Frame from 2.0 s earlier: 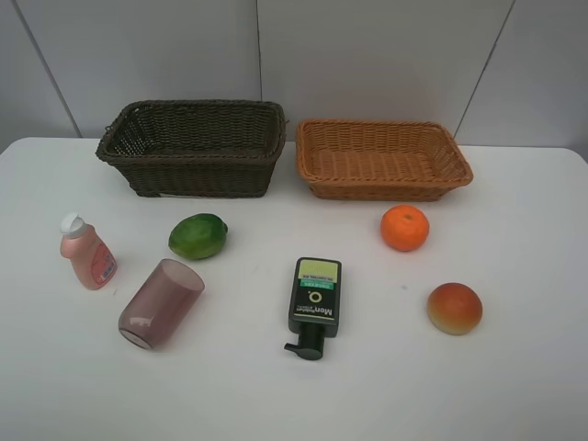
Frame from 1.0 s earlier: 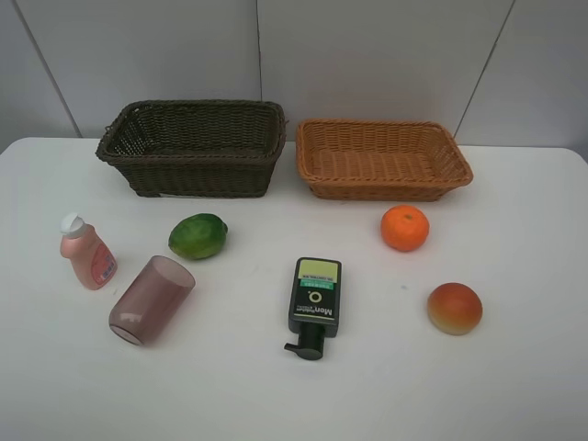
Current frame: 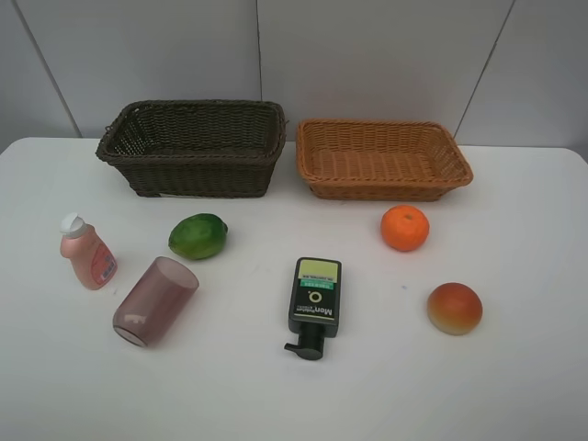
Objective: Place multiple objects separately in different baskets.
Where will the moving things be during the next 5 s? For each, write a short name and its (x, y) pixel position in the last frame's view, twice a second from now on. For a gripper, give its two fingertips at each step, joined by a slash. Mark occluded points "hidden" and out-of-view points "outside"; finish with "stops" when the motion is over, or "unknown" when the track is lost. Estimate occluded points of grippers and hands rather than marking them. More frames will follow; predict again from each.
right gripper: outside outside (440, 231)/(516, 231) (405, 220)/(476, 218) (382, 213)/(446, 208) (375, 210)/(436, 207) (373, 218)/(432, 217) (371, 227)/(430, 225) (373, 237)/(428, 234) (375, 240)/(424, 239) (385, 235)/(433, 232)

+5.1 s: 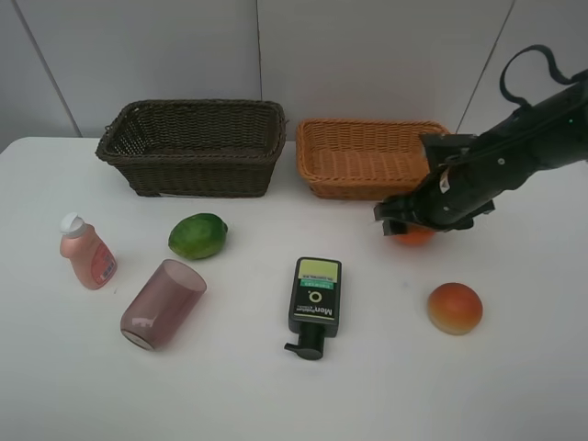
orange: (413, 223) (454, 205) (421, 150) (402, 136) (394, 148) (387, 159) stops
right gripper: (387, 234)/(435, 231) (422, 221)/(479, 213) (394, 166)/(444, 159) (379, 145)/(428, 140) (373, 148)/(424, 142) (369, 152)/(423, 146) (407, 191)/(467, 177) (441, 251)/(487, 230) (458, 316)/(479, 285) (455, 334)/(472, 295) (448, 338)/(463, 297)

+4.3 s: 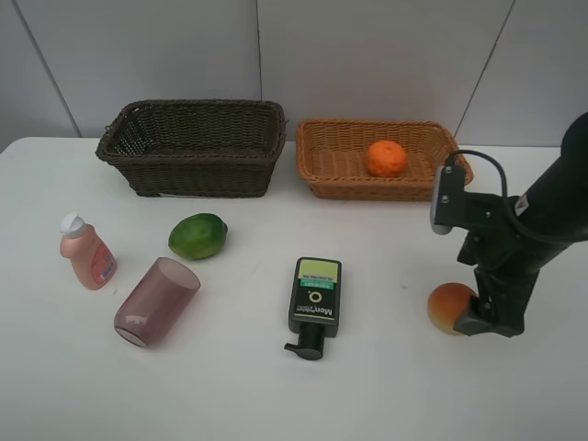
red-yellow peach: (455, 309) (455, 309) (455, 309) (454, 310) (453, 311) (435, 265) (410, 177) (375, 140) (348, 147) (345, 156) (341, 165)
right gripper: (458, 332)/(476, 294) (451, 336)/(467, 296) (443, 341)/(458, 298) (439, 339)/(451, 299) (438, 334)/(450, 298) (416, 284)/(440, 257) (386, 186)/(431, 173) (353, 143)/(397, 137) (328, 147)/(370, 143) (323, 147)/(370, 143) (317, 147)/(370, 143)

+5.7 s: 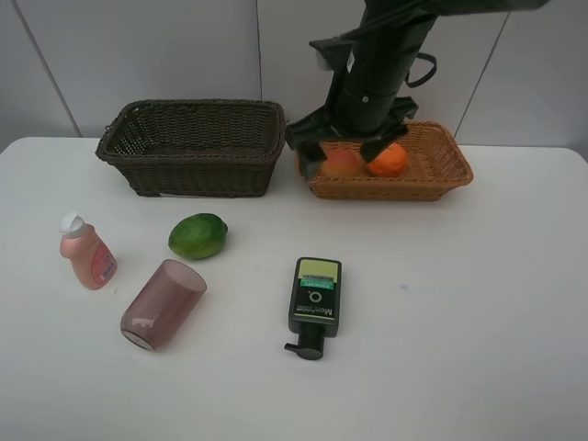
black pump bottle: (314, 305) (314, 305) (314, 305) (314, 305) (314, 305) (314, 305) (315, 306) (317, 307) (309, 282) (290, 223) (256, 106)
right gripper: (310, 179)/(367, 161) (311, 233)/(379, 218) (287, 260)/(358, 259) (282, 276)/(354, 277) (281, 287)/(354, 289) (282, 296)/(354, 296) (284, 302)/(350, 300) (289, 303)/(344, 300) (280, 278)/(334, 273) (260, 219)/(315, 213) (228, 94)/(280, 96)

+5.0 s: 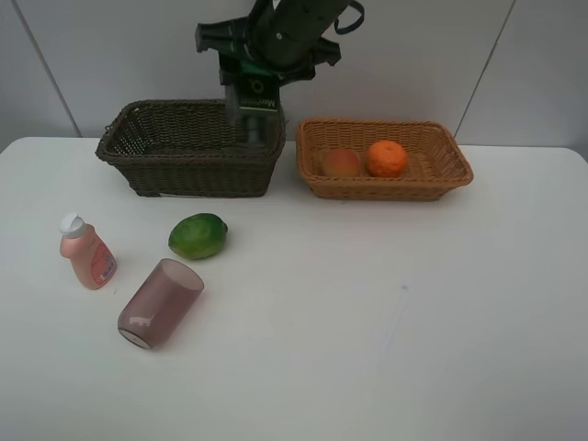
black pump bottle: (254, 96) (253, 85) (246, 107) (241, 132) (227, 142) (200, 148) (194, 149) stops
right gripper: (225, 85)/(277, 86) (230, 74)/(273, 78) (226, 97)/(266, 100) (219, 123)/(263, 125) (225, 123)/(278, 126) (296, 141)/(355, 144) (430, 200)/(495, 202) (571, 154)/(586, 158) outside outside outside

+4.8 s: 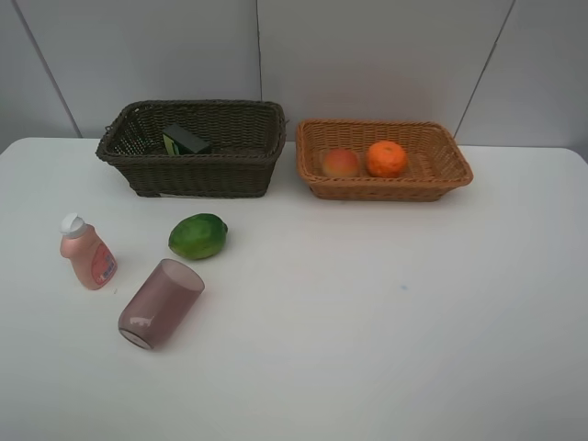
pink bottle with white cap: (88, 253) (88, 253) (88, 253) (88, 253) (88, 253) (88, 253) (88, 253) (89, 253) (92, 254) (99, 220) (119, 125)
left gripper: outside outside outside outside outside (6, 218)/(59, 226) (49, 232)/(109, 240) (64, 242)/(118, 250) (75, 241)/(107, 248) (82, 206)/(114, 213) (99, 111)/(133, 116)

